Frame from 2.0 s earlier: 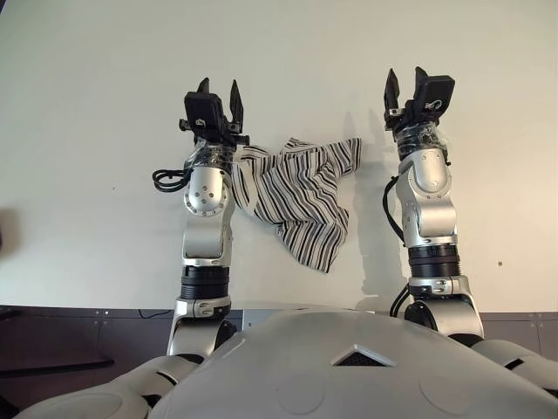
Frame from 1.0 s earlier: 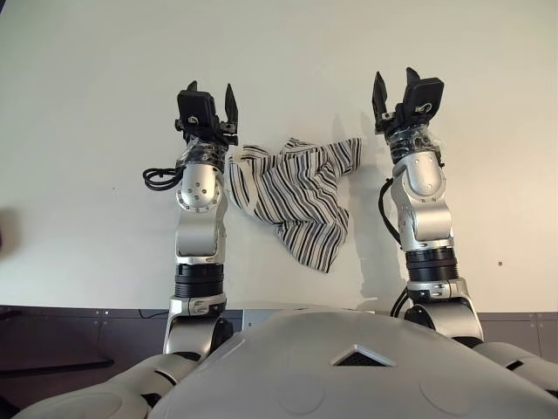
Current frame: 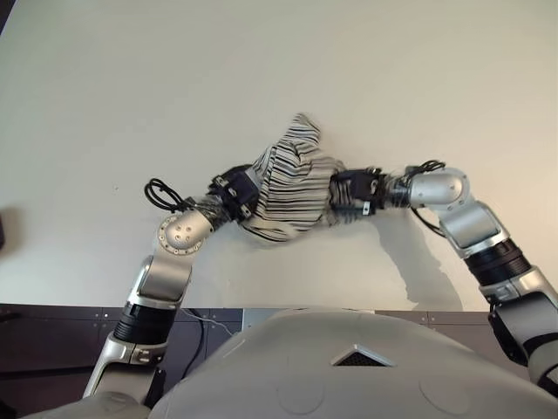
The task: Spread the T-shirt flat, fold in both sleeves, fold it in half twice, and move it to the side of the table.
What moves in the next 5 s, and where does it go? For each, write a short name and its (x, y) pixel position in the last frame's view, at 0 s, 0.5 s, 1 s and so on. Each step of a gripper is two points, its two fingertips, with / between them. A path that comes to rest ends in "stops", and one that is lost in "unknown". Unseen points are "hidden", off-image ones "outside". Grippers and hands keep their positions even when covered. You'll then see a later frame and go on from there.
black and white striped T-shirt: (297, 187) (302, 182) (312, 164) (320, 151) (322, 152) (323, 152) (323, 152) (331, 144) (327, 140) (320, 139) (316, 141)
left gripper: (259, 166)/(273, 182) (247, 171)/(267, 190) (228, 162)/(247, 185) (228, 157)/(240, 183) (247, 157)/(252, 186) (257, 163)/(259, 186) (262, 175)/(261, 182) (274, 144)/(275, 150) (265, 118)/(267, 125) (250, 97)/(253, 104) (241, 99)/(243, 106)
right gripper: (325, 206)/(327, 180) (353, 175)/(355, 148) (369, 156)/(373, 127) (376, 148)/(381, 118) (369, 153)/(374, 124) (364, 153)/(371, 124) (361, 151)/(367, 122) (377, 136)/(387, 102) (384, 143)/(392, 111) (388, 156)/(391, 128) (390, 172)/(388, 147)

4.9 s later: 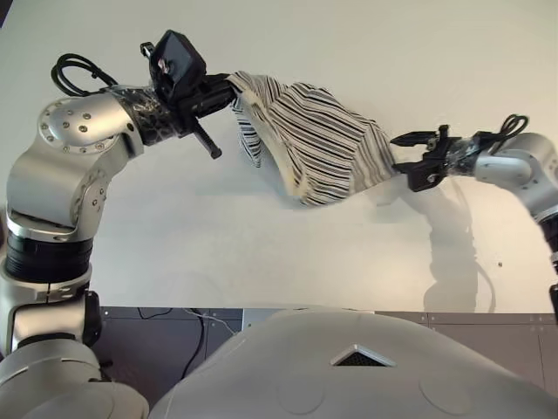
black and white striped T-shirt: (314, 138) (323, 155) (324, 159) (324, 159) (324, 159) (324, 159) (328, 116) (334, 45) (322, 31) (319, 20) (321, 71)
left gripper: (239, 79)/(242, 86) (248, 175)/(247, 183) (253, 193)/(252, 202) (253, 191)/(253, 200) (253, 190)/(252, 199) (253, 190)/(252, 199) outside outside outside outside outside
right gripper: (391, 167)/(390, 141) (385, 192)/(383, 167) (387, 197)/(384, 169) (378, 204)/(375, 175) (374, 207)/(371, 181) (376, 203)/(372, 189) outside outside outside outside outside

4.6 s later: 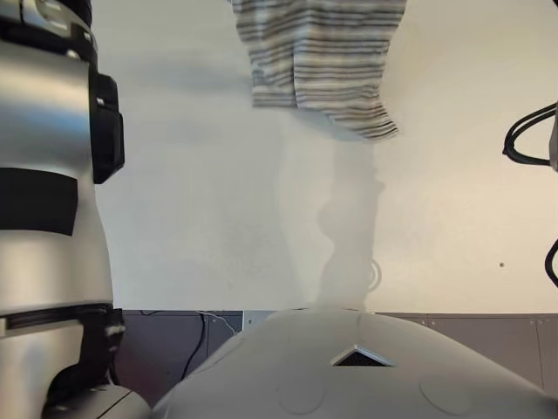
black and white striped T-shirt: (319, 17) (321, 84) (323, 151) (323, 179) (323, 182) (323, 182) (328, 164) (326, 165) (323, 169) stops
left gripper: outside outside (272, 250)/(269, 257) (261, 248)/(259, 259) (243, 245)/(242, 262) (240, 193)/(241, 207) (239, 159)/(240, 172) (238, 169)/(240, 182) (232, 182)/(235, 196) (223, 188)/(227, 201) (192, 152)/(202, 161)
right gripper: outside outside (417, 252)/(412, 246) (418, 246)/(414, 237) (421, 234)/(418, 221) (384, 137)/(386, 124) (388, 111)/(391, 99) (406, 101)/(410, 88) (418, 138)/(422, 124) (427, 201)/(429, 188) (447, 149)/(455, 139)

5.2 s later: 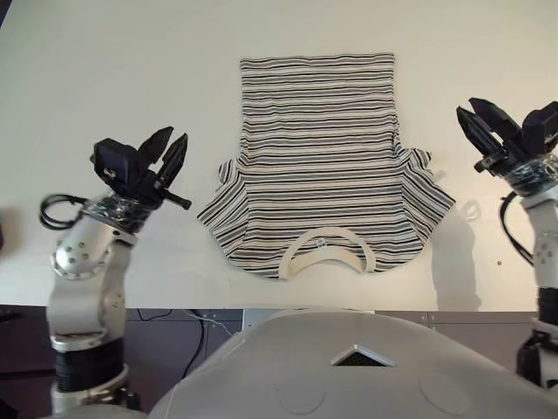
left gripper: (173, 127)/(187, 133) (195, 212)/(208, 212) (209, 220)/(216, 218) (200, 214)/(204, 213) (215, 211)/(218, 211) (250, 209)/(252, 211) (252, 197)/(256, 201) (232, 178)/(240, 184) (236, 161)/(244, 169) (232, 161)/(240, 170) (222, 161)/(231, 168)
right gripper: (458, 107)/(470, 98) (478, 85)/(491, 82) (477, 73)/(490, 71) (466, 76)/(480, 74) (457, 81)/(470, 78) (448, 84)/(461, 82) (446, 106)/(458, 104) (448, 141)/(459, 137) (446, 166)/(457, 163) (440, 209)/(448, 206) (429, 211)/(433, 208)

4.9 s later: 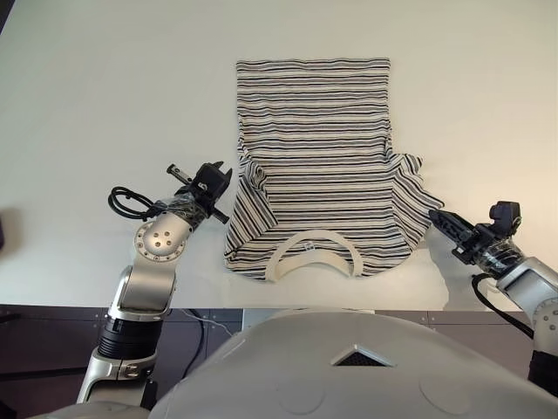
black and white striped T-shirt: (320, 171) (320, 171) (318, 171) (316, 170) (316, 170) (315, 170) (315, 170) (315, 170) (319, 178) (325, 191) (331, 197)
left gripper: (223, 161)/(232, 168) (218, 160)/(226, 166) (213, 156)/(222, 162) (218, 160)/(226, 167) (228, 169)/(235, 178) (239, 179)/(244, 189) (239, 202)/(241, 215) (236, 228)/(236, 245) (236, 243)/(232, 260) (237, 252)/(229, 267) (237, 241)/(228, 253)
right gripper: (428, 213)/(432, 209) (435, 205)/(437, 201) (406, 195)/(409, 191) (380, 189)/(384, 184) (372, 184)/(377, 178) (363, 180)/(370, 173) (378, 207)/(381, 195) (398, 242)/(397, 225) (419, 259)/(415, 241) (441, 263)/(435, 249) (455, 249)/(448, 237)

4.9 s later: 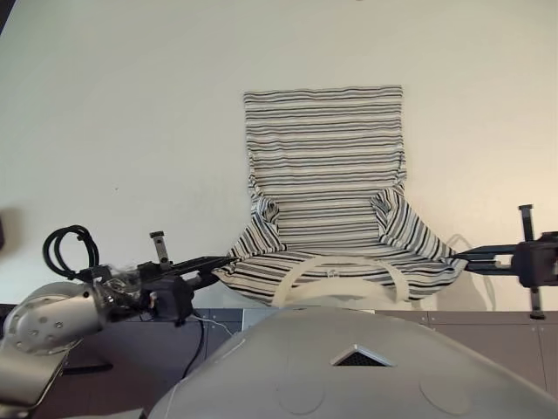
black and white striped T-shirt: (330, 201) (331, 180) (330, 161) (327, 147) (324, 139) (318, 143) (303, 159) (287, 174) (281, 181) stops
left gripper: (238, 258)/(227, 271) (232, 170)/(231, 181) (241, 124)/(244, 132) (247, 107)/(248, 114) (244, 97)/(245, 104) (239, 99)/(242, 106) (226, 107)/(233, 117) (213, 116)/(223, 127) (210, 143)/(220, 155) (215, 181)/(222, 196) (220, 219)/(223, 237)
right gripper: (459, 267)/(451, 256) (435, 175)/(435, 162) (411, 132)/(414, 121) (399, 120)/(402, 113) (392, 86)/(398, 78) (375, 75)/(384, 61) (350, 138)/(353, 124) (326, 201)/(322, 188) (325, 227)/(320, 212) (340, 229)/(338, 211) (356, 231)/(356, 209)

